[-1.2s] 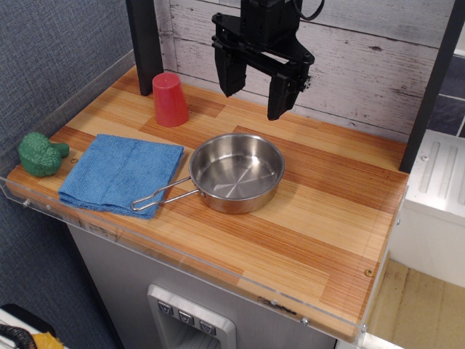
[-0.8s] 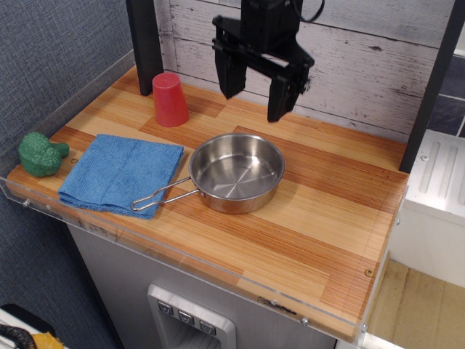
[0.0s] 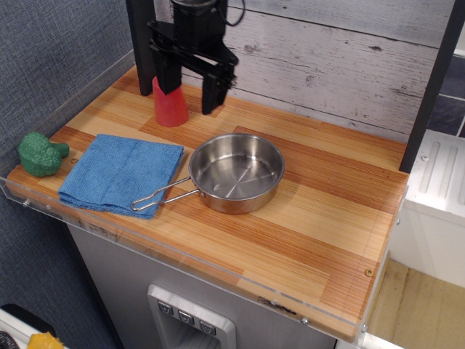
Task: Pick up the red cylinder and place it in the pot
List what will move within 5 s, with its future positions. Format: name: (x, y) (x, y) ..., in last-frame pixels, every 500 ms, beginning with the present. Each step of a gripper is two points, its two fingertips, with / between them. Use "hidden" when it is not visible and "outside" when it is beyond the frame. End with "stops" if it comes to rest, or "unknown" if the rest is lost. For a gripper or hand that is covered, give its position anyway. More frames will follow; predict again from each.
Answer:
red plastic cup: (170, 100) (170, 100) (170, 100) (172, 99) (175, 97) (178, 94) (193, 96) (220, 118) (235, 141) (239, 154) (240, 165)
black robot gripper: (169, 91)/(210, 112) (150, 77)/(189, 96) (146, 73)/(184, 92) (152, 76)/(188, 93) (157, 76)/(190, 93) (161, 77)/(191, 92) (176, 80)/(206, 95) (201, 102)/(233, 118) (216, 125)/(248, 143) (218, 139)/(252, 156) (224, 141)/(260, 160)

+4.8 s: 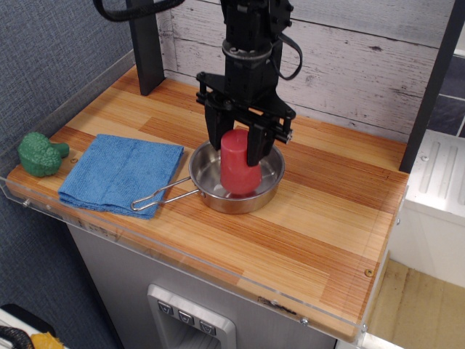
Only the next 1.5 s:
red plastic cup: (240, 163) (240, 167) (239, 171) (239, 174)
black robot gripper: (219, 146)/(254, 164) (230, 134)/(270, 153) (240, 121)/(286, 142) (248, 111)/(299, 134)

